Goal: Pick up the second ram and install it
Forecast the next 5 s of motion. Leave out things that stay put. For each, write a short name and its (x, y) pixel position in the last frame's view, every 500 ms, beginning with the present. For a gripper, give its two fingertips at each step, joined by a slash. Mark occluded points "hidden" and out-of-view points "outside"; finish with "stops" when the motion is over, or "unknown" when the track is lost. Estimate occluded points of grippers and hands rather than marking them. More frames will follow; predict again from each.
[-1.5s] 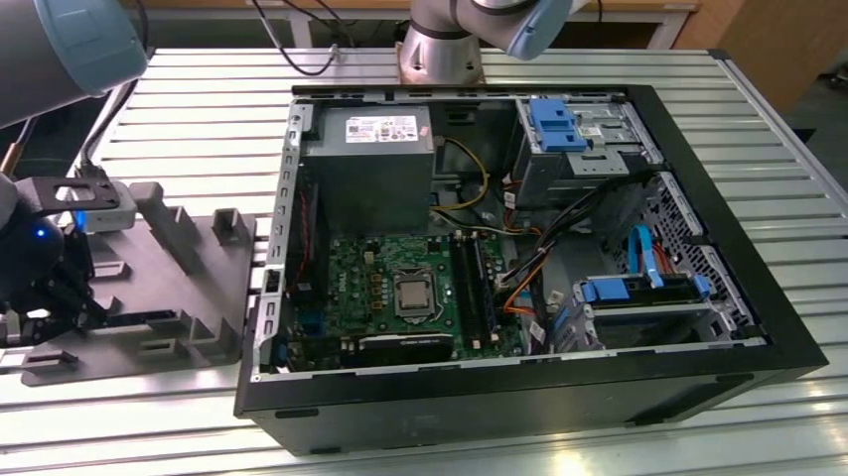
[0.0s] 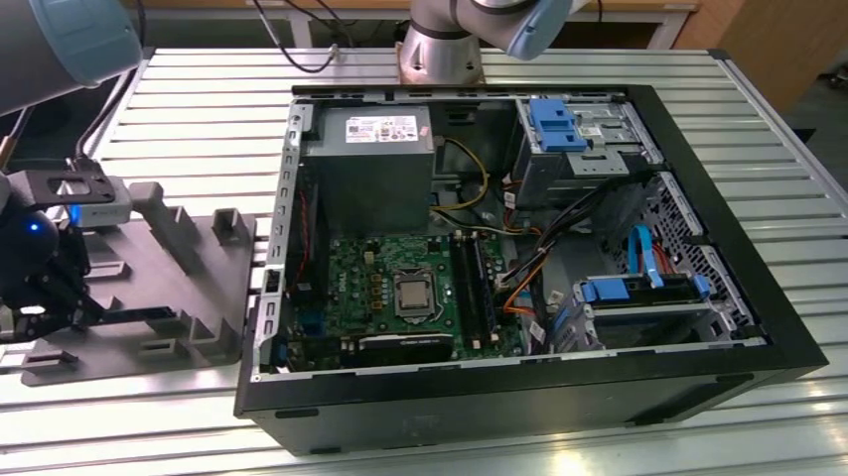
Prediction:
gripper: (95, 321)/(94, 323) (93, 320)/(93, 322) (92, 319)/(91, 321) (90, 318)/(90, 320) (89, 317)/(88, 318) (87, 316)/(87, 318) (86, 315)/(85, 317) stops

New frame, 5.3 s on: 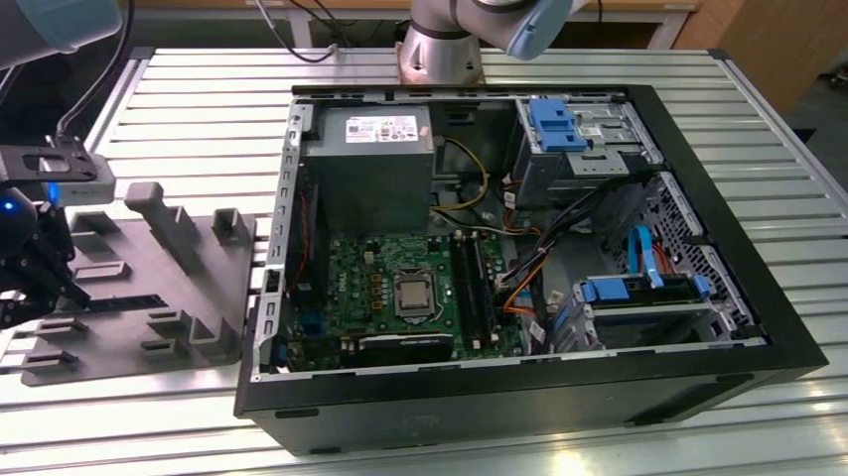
RAM stick: (93, 307) (91, 305) (90, 304) (88, 302) (87, 301) (86, 300) (85, 298) (83, 296) (81, 294) stops
gripper: (80, 310)/(79, 312) (78, 309)/(78, 311) (77, 308)/(76, 310) (75, 306)/(74, 308) (73, 305)/(73, 307) (72, 304)/(71, 306) (70, 303)/(69, 304) (67, 301)/(67, 303) (65, 299)/(64, 301) (62, 297)/(62, 299) (59, 295)/(58, 296)

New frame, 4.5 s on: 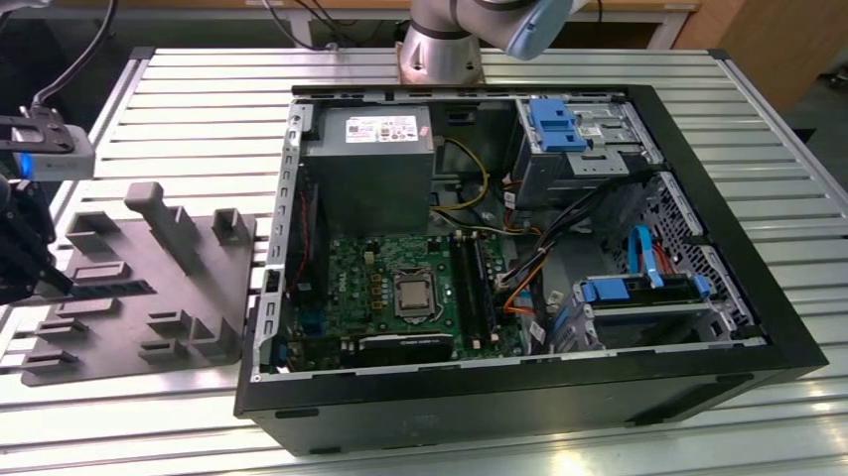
RAM stick: (80, 292) (76, 290) (73, 287) (71, 285) (69, 283) (67, 281) (65, 279) (63, 277) (61, 275) stops
gripper: (62, 297)/(62, 299) (59, 295)/(58, 296) (56, 292)/(55, 294) (53, 290)/(52, 292) (50, 288)/(49, 289) (47, 286)/(46, 287) (45, 284)/(44, 286) (42, 282)/(42, 284) (40, 280)/(39, 282) stops

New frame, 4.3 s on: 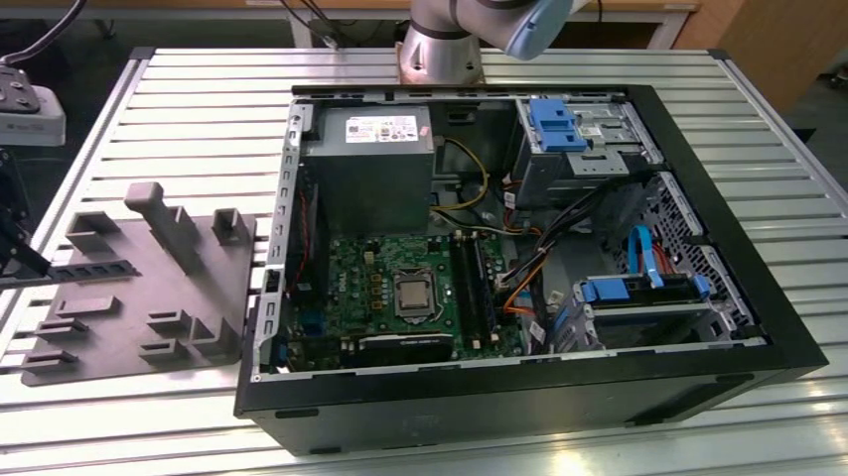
RAM stick: (60, 274) (58, 272) (57, 271) (55, 269) (54, 268) (52, 266) (49, 264) (47, 262) (45, 260) (42, 257) (40, 254)
gripper: (38, 279)/(38, 281) (36, 277)/(36, 279) (35, 276)/(34, 278) (33, 275)/(32, 276) (32, 273)/(31, 275) (30, 272)/(29, 274) (27, 270)/(27, 272) (25, 268)/(24, 270) (22, 266)/(21, 268) (19, 263)/(18, 265) (16, 261)/(15, 263)

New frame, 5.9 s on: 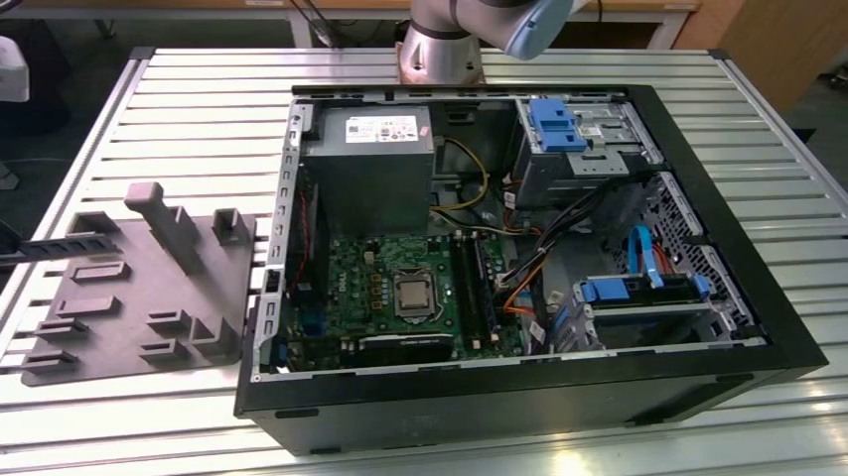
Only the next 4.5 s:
RAM stick: (36, 249) (32, 246) (29, 243) (26, 240) (23, 237) (20, 234) (17, 230) (14, 227) (11, 224) (8, 221)
gripper: (9, 256)/(9, 258) (6, 253)/(5, 255) (1, 250)/(0, 251) outside outside outside outside outside outside outside

